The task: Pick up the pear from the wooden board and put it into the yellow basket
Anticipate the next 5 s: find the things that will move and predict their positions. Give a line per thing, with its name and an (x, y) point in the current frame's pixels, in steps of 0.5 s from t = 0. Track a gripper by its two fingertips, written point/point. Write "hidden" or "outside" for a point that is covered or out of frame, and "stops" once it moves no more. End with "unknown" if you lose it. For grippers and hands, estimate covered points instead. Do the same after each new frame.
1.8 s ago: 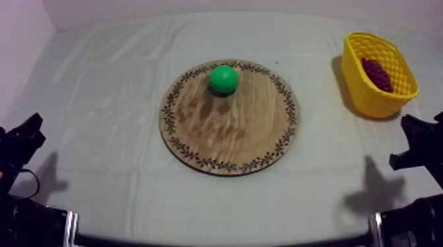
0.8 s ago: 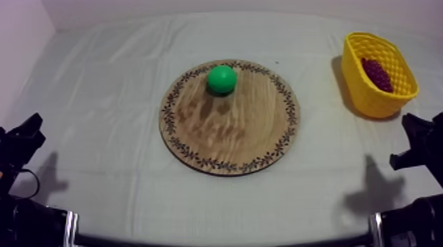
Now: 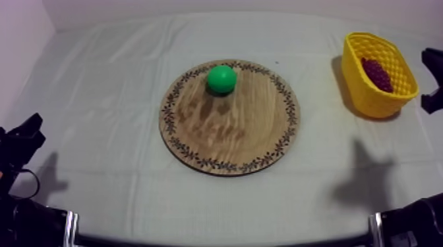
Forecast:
robot's right gripper: (429, 57)/(429, 57) (397, 5)/(397, 4) outside outside (257, 5)/(257, 5) (235, 13)/(236, 12) (224, 16)/(225, 16) (216, 22)/(221, 20) (199, 38)/(247, 22) (207, 60)/(253, 42) (208, 77)/(249, 59)

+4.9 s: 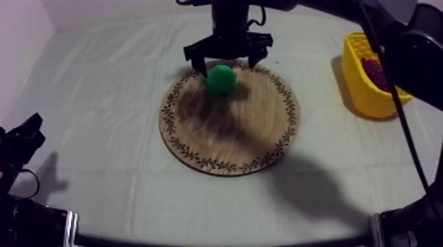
green round pear: (221, 79) (221, 79) (221, 78) (232, 72) (283, 44) (334, 17) (380, 30) (395, 61) (385, 77) (370, 89) (370, 89)
robot's right gripper: (209, 75)/(251, 57) (205, 85)/(244, 67) (209, 83)/(236, 71) (210, 69)/(237, 58) (241, 37)/(270, 26) (316, 13)/(344, 6) (369, 28)/(396, 26) (383, 63)/(408, 63) (370, 64)/(405, 63) (378, 54)/(403, 53) (398, 75)/(408, 75)

